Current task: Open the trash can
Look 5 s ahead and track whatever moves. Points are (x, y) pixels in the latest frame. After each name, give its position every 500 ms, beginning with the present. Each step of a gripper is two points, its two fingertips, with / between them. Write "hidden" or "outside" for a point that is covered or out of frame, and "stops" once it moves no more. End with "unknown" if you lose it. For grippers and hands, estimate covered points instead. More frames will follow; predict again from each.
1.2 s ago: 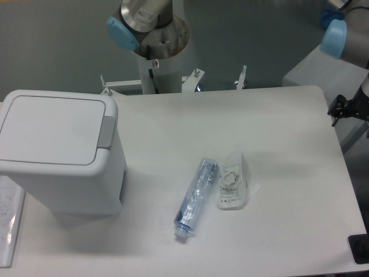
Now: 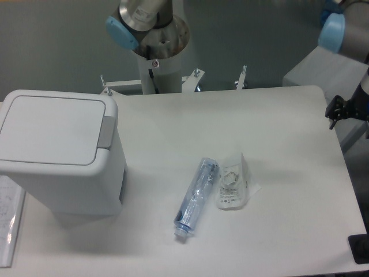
gripper: (368, 140)/(334, 131) (355, 130)/(317, 123) (305, 151)/(266, 144) (282, 156)/(242, 149) (265, 154)/(224, 149) (252, 148)/(209, 144) (221, 149)/(178, 146) (179, 140)/(136, 136) (165, 132)/(122, 128) (155, 144)/(112, 140) (150, 143)/(108, 139)

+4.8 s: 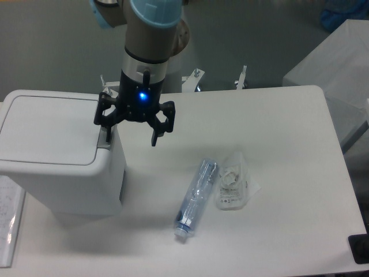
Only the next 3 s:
white trash can lid: (51, 129) (51, 129) (10, 105) (9, 110) stops
gripper: (154, 143)/(112, 139) (150, 143)/(109, 139) (151, 144)/(109, 140) (151, 143)/(109, 139) (186, 142)/(145, 141) (247, 139)/(206, 141) (301, 138)/(261, 137)

